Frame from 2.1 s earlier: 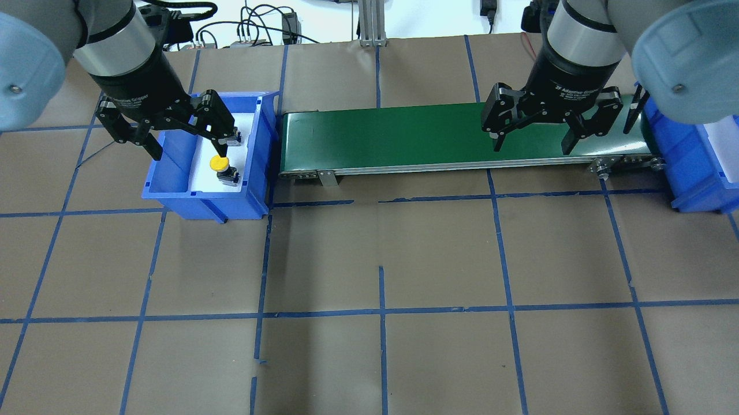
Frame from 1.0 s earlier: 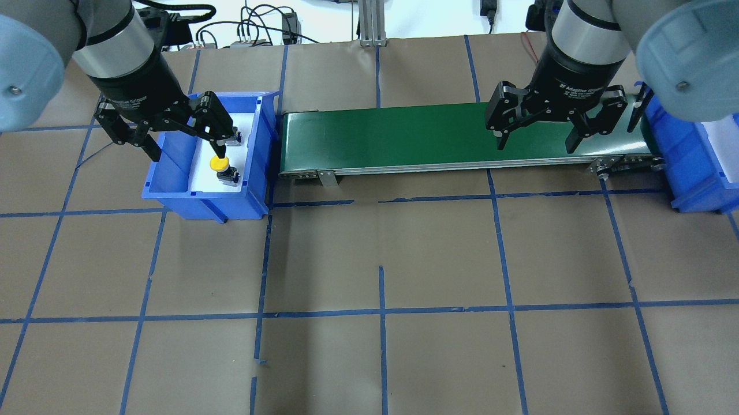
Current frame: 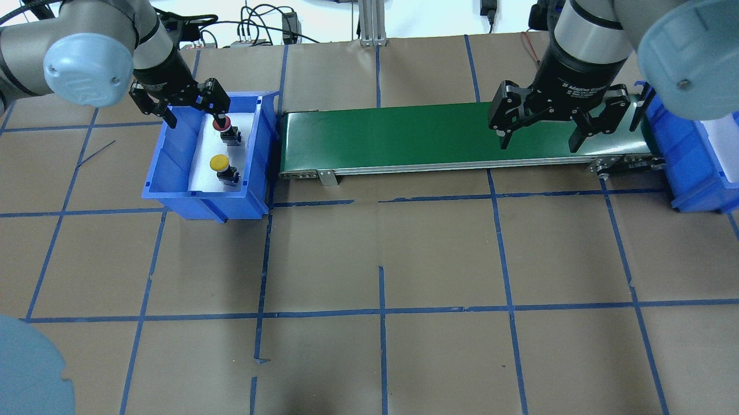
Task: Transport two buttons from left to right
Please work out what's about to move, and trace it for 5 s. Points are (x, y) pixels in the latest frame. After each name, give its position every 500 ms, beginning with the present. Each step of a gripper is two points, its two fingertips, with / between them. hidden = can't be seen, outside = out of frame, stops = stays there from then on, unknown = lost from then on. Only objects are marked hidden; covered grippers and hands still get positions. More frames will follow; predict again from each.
yellow push button: (225, 171) (225, 171) (225, 171) (225, 171) (224, 170) (222, 165) (218, 149) (217, 120) (260, 111) (285, 119) (291, 125)
robot's left gripper: (176, 124)/(221, 124) (188, 148)/(229, 145) (193, 158)/(233, 153) (197, 165)/(236, 158) (201, 171)/(237, 164) (212, 171)/(234, 165) (205, 151)/(223, 146) (207, 120)/(227, 116) (253, 110)/(274, 107) (277, 120)/(295, 115) (283, 119)/(301, 114)

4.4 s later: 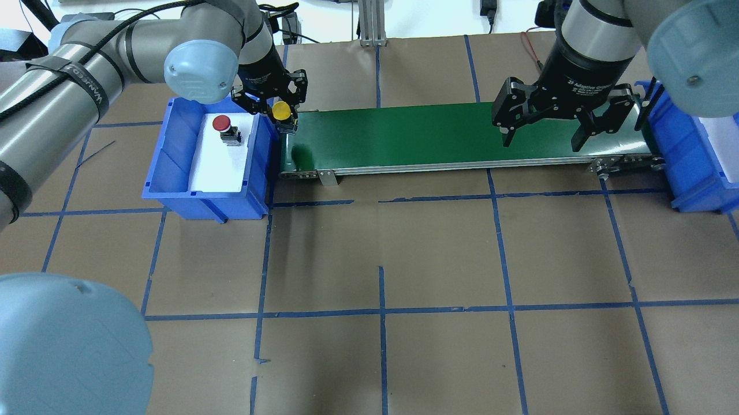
yellow push button: (284, 118) (290, 124) (297, 131) (302, 134) (308, 132) (315, 132) (322, 132) (329, 131) (335, 131) (342, 131) (349, 130)
red push button: (227, 130) (227, 130) (227, 130) (227, 130) (227, 130) (227, 130) (227, 130) (227, 130) (227, 130) (224, 124) (218, 111)
robot's left gripper: (275, 119)/(293, 114) (282, 119)/(300, 113) (284, 123)/(305, 118) (271, 116)/(312, 105) (241, 98)/(284, 89) (200, 104)/(240, 97) (196, 131)/(234, 124) (203, 131)/(237, 124) (211, 127)/(239, 122) (214, 121)/(231, 117) (205, 109)/(223, 104)

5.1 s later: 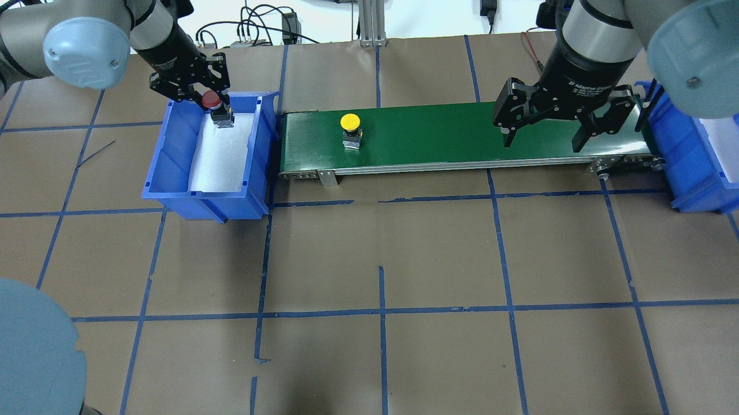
yellow push button: (351, 130) (357, 130) (364, 130) (370, 130) (377, 129) (384, 129) (390, 129) (396, 128) (403, 128) (409, 128) (415, 128)
red push button: (218, 108) (273, 109) (298, 118) (299, 126) (301, 130) (307, 131) (313, 131) (320, 131) (326, 130) (332, 130) (339, 130)
robot's left gripper: (208, 106)/(226, 101) (267, 99)/(286, 91) (293, 117)/(311, 110) (289, 125)/(307, 120) (290, 128)/(308, 123) (278, 124)/(316, 113) (257, 119)/(302, 107) (214, 123)/(269, 112) (197, 135)/(257, 122) (201, 137)/(259, 128) (202, 137)/(260, 129)

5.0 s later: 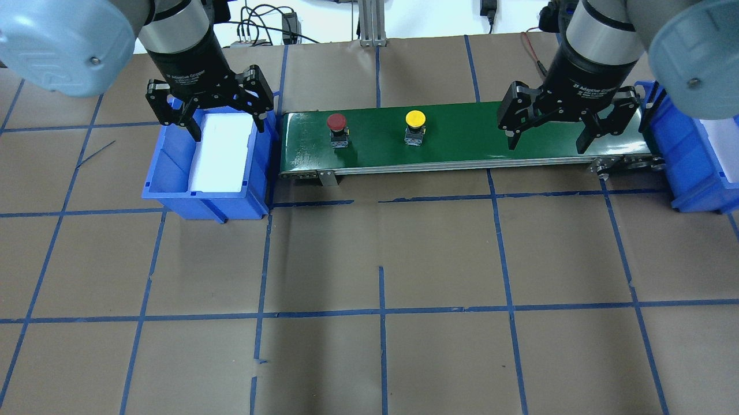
yellow push button: (415, 128) (421, 127) (428, 127) (434, 126) (441, 126) (447, 126) (452, 126) (459, 125) (466, 124) (472, 124) (479, 124)
red push button: (338, 130) (344, 130) (351, 129) (357, 129) (363, 129) (369, 129) (375, 128) (381, 128) (388, 128) (394, 127) (400, 127)
robot's left gripper: (202, 137)/(260, 129) (202, 136)/(260, 128) (201, 134)/(259, 126) (198, 134)/(256, 125) (168, 133)/(226, 121) (151, 142)/(211, 133) (150, 143)/(211, 136) stops
robot's right gripper: (513, 145)/(576, 149) (514, 145)/(577, 149) (514, 145)/(577, 149) (515, 145)/(577, 149) (515, 145)/(578, 149) (515, 145)/(578, 149) (515, 145)/(578, 149) (519, 142)/(581, 144) (549, 128)/(610, 118) (603, 122)/(657, 107) (632, 136)/(669, 122)

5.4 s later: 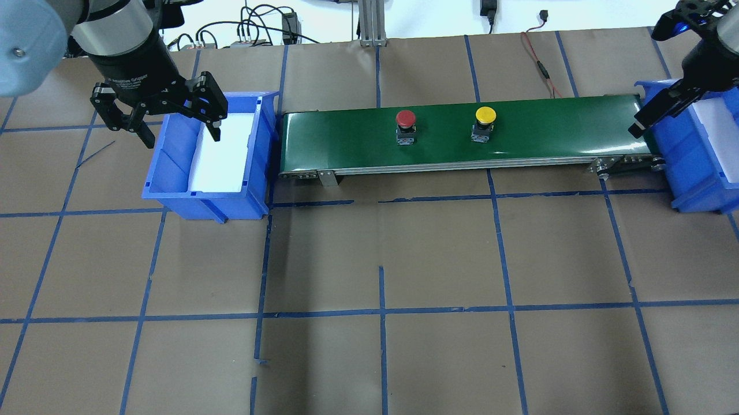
yellow push button: (484, 123) (489, 123) (495, 123) (501, 123) (507, 122) (514, 122) (520, 122) (525, 122) (531, 122) (538, 121) (545, 121)
red push button: (405, 127) (411, 127) (417, 127) (423, 126) (429, 126) (435, 126) (441, 126) (446, 125) (453, 124) (459, 124) (466, 124)
robot's right gripper: (635, 132)/(670, 113) (620, 132)/(651, 105) (609, 149)/(629, 115) (605, 152)/(614, 114) (600, 159)/(598, 121) (600, 143)/(597, 107) (599, 146)/(594, 110) (599, 149)/(591, 112) (607, 146)/(601, 108) (612, 147)/(604, 111) (604, 145)/(597, 108)

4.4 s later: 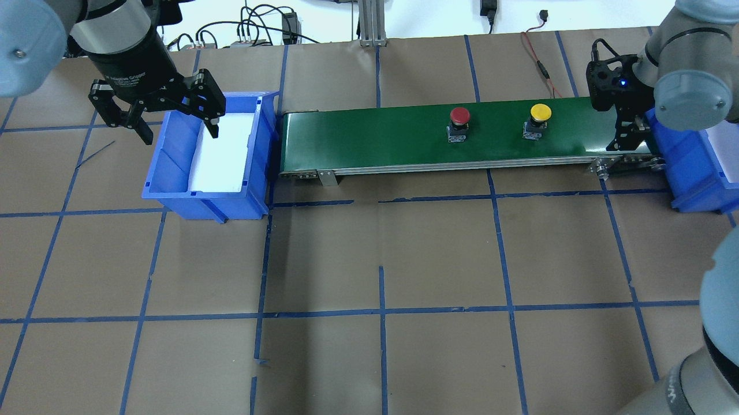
yellow push button: (537, 121) (543, 121) (550, 120) (556, 120) (562, 120) (569, 120) (574, 121) (589, 117) (652, 77) (711, 89) (734, 108)
red push button: (458, 124) (464, 124) (471, 124) (477, 123) (484, 123) (490, 123) (496, 122) (501, 122) (509, 121) (516, 121) (522, 121)
robot's right gripper: (612, 147)/(605, 110) (606, 145)/(598, 108) (595, 145)/(590, 108) (588, 148)/(582, 111) (579, 148)/(573, 111) (579, 145)/(572, 109) (579, 144)/(572, 109) (581, 135)/(579, 121) (638, 90)/(634, 74) (735, 88)/(730, 72) outside/(737, 117)

